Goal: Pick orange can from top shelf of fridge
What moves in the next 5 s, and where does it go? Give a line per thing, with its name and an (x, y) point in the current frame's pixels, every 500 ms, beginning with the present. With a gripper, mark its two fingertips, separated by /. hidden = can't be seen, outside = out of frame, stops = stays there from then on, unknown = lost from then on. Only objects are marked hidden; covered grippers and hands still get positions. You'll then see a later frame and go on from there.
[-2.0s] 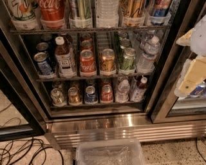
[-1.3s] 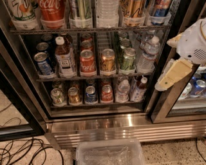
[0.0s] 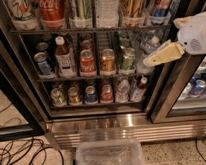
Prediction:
robot gripper: (145, 63)/(174, 21) (144, 57)/(176, 15) (137, 54)/(172, 15) (127, 46)/(168, 13) (121, 35)/(167, 6) (117, 27)/(166, 2) (114, 26)/(164, 1) (105, 22)/(156, 1) (101, 20)/(151, 1) (99, 18)/(148, 2) (105, 17)/(146, 3)

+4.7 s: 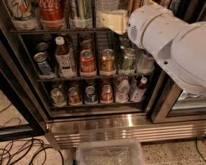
orange can: (132, 10) (132, 10) (132, 10) (132, 10) (132, 10) (133, 10) (134, 10) (134, 10) (134, 9) (132, 7) (131, 6)
robot gripper: (98, 17)/(146, 2) (109, 16)/(146, 4) (115, 13)/(149, 3) (117, 9)/(151, 1) (118, 5)/(151, 0) (120, 6)/(150, 0) (121, 5)/(149, 0) (121, 5)/(147, 0) (121, 3)/(146, 0) (120, 2)/(144, 0) (119, 1)/(143, 0)

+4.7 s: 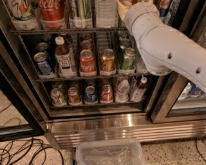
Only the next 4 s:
orange can: (132, 6) (131, 6) (132, 5) (132, 4) (131, 3) (125, 3) (118, 5) (119, 13) (119, 22)
robot gripper: (119, 1)/(144, 0) (119, 1)/(143, 0) (120, 1)/(143, 0) (120, 0)/(144, 0) (119, 0)/(143, 0) (113, 0)/(136, 0) (108, 0)/(129, 0) (107, 11)/(130, 6) (106, 21)/(130, 11)

